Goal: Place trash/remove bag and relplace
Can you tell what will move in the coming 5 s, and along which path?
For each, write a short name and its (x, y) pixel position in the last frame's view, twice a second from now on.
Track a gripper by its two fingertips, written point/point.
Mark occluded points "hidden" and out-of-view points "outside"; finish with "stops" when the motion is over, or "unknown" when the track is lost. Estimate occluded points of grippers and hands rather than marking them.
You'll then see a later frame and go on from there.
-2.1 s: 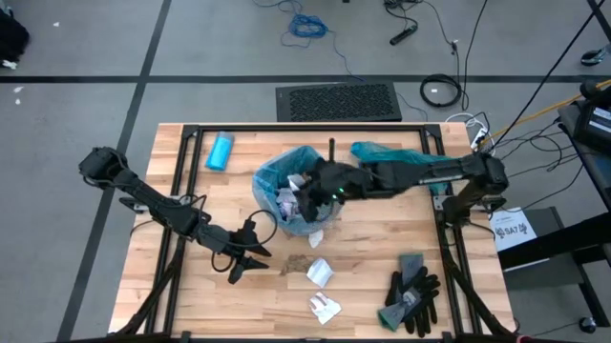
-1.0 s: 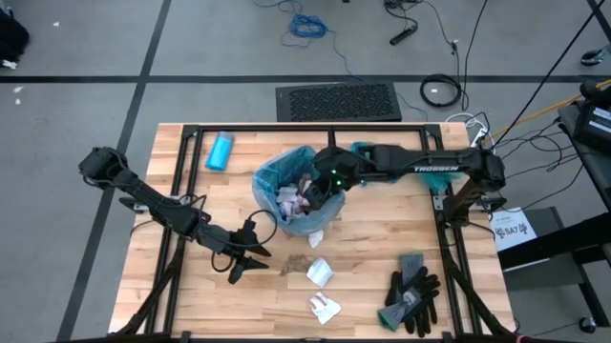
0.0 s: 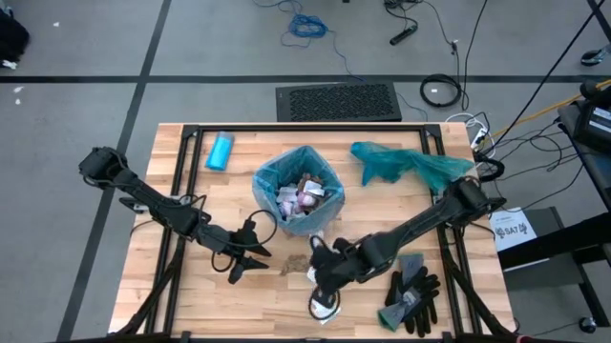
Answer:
folded white paper: (320, 272) (320, 272) (316, 257) (306, 219) (297, 181) (294, 179) stops
robot's left gripper: (270, 257)/(268, 268) (270, 257)/(268, 268) (270, 257)/(268, 268) (270, 257)/(268, 268) (270, 257)/(268, 268) (270, 257)/(268, 268) (270, 257)/(268, 268) (271, 257)/(268, 268) (272, 260)/(269, 270) (283, 269)/(281, 281) (291, 261)/(292, 272)
robot's right gripper: (317, 281)/(320, 273) (327, 288)/(324, 279) (327, 279)/(327, 278) (315, 272)/(315, 272) (296, 196)/(296, 196) (293, 172)/(298, 164) (321, 212)/(327, 204) (344, 275)/(352, 269) (349, 301)/(358, 296) (359, 293)/(367, 288) (369, 305)/(377, 298)

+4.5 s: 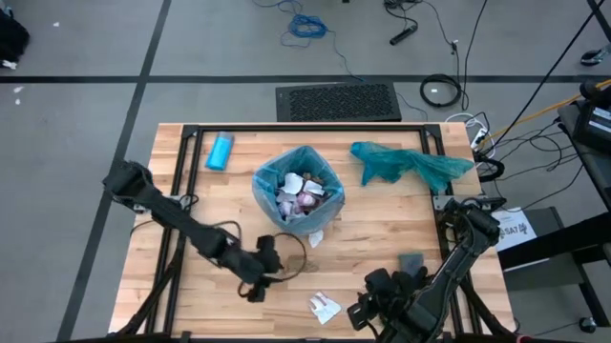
crumpled brown paper: (299, 265) (299, 265) (311, 266) (331, 256) (318, 204) (303, 195) (294, 193) stops
robot's left gripper: (283, 269)/(281, 281) (291, 261)/(292, 272) (304, 287)/(305, 287) (327, 264)/(327, 264) (307, 202)/(307, 202) (288, 188)/(289, 191) (278, 184)/(279, 194) (270, 198)/(271, 210) (267, 228)/(269, 242) (264, 260)/(268, 273) (248, 284)/(253, 297)
robot's right gripper: (359, 293)/(367, 288) (369, 305)/(377, 298) (383, 314)/(391, 306) (386, 308)/(393, 300) (384, 309)/(392, 301) (374, 302)/(382, 296) (365, 291)/(374, 285) (351, 285)/(359, 279) (346, 286)/(353, 278) (332, 315)/(337, 305) (321, 316)/(320, 295)

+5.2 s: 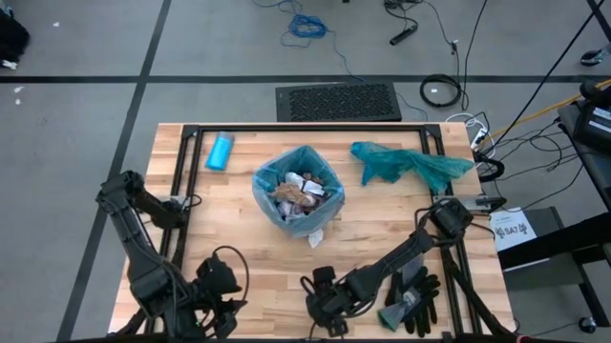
torn white wrapper: hidden hidden hidden (306, 265) (288, 226) (288, 191) (295, 190) (305, 188) (311, 188) stops
robot's left gripper: (242, 289)/(247, 302) (238, 283)/(244, 295) (243, 257)/(247, 270) (249, 249)/(250, 261) (248, 256)/(247, 267) (248, 258)/(246, 269) (247, 260)/(244, 271) (246, 259)/(244, 270) (246, 255)/(244, 266) stops
robot's right gripper: (320, 317)/(316, 296) (323, 306)/(322, 301) (319, 286)/(319, 286) (300, 269)/(300, 269) (283, 216)/(283, 216) (295, 184)/(299, 180) (293, 185)/(306, 174) (312, 187)/(327, 178) (335, 245)/(350, 235) (320, 260)/(333, 252) (312, 238)/(322, 227)

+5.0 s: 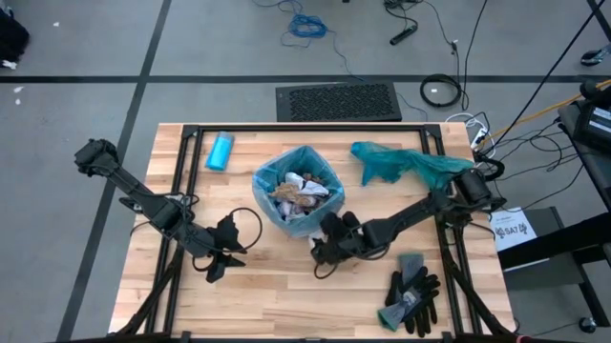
crumpled white tissue: (315, 237) (315, 237) (314, 256) (307, 238) (303, 219) (300, 199) (297, 184) stops
robot's left gripper: (246, 254)/(245, 265) (246, 254)/(245, 265) (249, 256)/(248, 267) (252, 250)/(251, 261) (253, 249)/(252, 260) (255, 249)/(255, 260) (265, 262)/(266, 272) (290, 254)/(296, 264) (292, 246)/(298, 258) (286, 248)/(291, 260) (287, 239)/(293, 250)
robot's right gripper: (313, 238)/(323, 228) (312, 241)/(317, 236) (317, 258)/(317, 258) (303, 227)/(304, 226) (291, 190)/(295, 185) (300, 195)/(310, 187) (337, 224)/(345, 214) (376, 255)/(383, 246) (385, 274)/(391, 265) stops

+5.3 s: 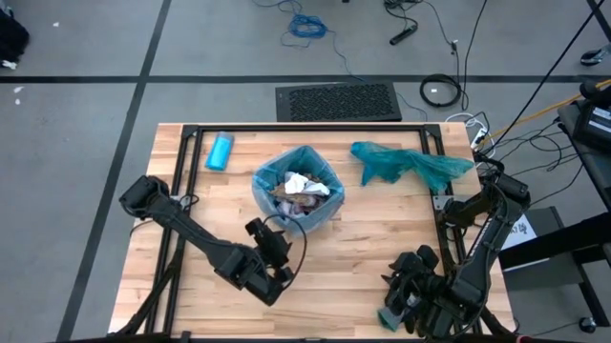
light blue bin liner: (298, 190) (298, 191) (298, 192) (297, 192) (294, 191) (291, 191) (284, 187) (288, 190) stops
robot's left gripper: (285, 231)/(291, 241) (288, 228)/(292, 234) (295, 248)/(295, 248) (288, 227)/(288, 227) (279, 195)/(279, 195) (260, 162)/(260, 162) (232, 138)/(232, 138) (245, 182)/(245, 182) (243, 197)/(243, 197) (237, 202)/(237, 202) (241, 205)/(241, 205)
robot's right gripper: (382, 276)/(389, 267) (382, 275)/(389, 267) (381, 271)/(387, 263) (365, 251)/(371, 242) (354, 243)/(361, 235) (340, 237)/(347, 229) (330, 229)/(338, 223) (326, 227)/(333, 222) (321, 228)/(328, 222) (328, 183)/(336, 180) (327, 164)/(332, 162)

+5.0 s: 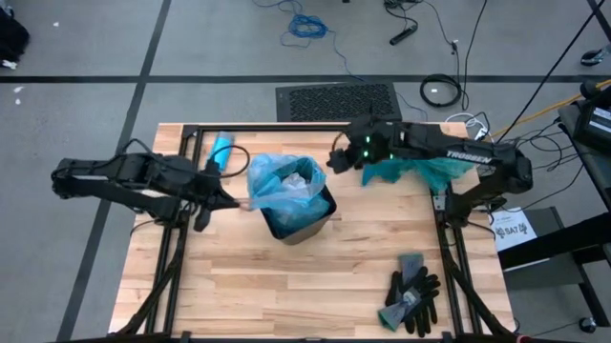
robot's left gripper: (241, 205)/(241, 205) (253, 197)/(253, 197) (254, 183)/(254, 183) (254, 181)/(254, 181) (254, 182)/(254, 182) (259, 174)/(259, 174) (270, 175)/(270, 175) (278, 167)/(278, 167) (283, 167)/(283, 167) (282, 161)/(282, 161) (281, 161)/(281, 161)
robot's right gripper: (327, 164)/(332, 162) (327, 155)/(329, 154) (321, 170)/(322, 169) (316, 164)/(316, 164) (310, 172)/(310, 172) (295, 170)/(295, 170) (287, 159)/(287, 159) (284, 164)/(281, 161) (285, 168)/(283, 165) (284, 171)/(283, 169) (283, 165)/(282, 164)

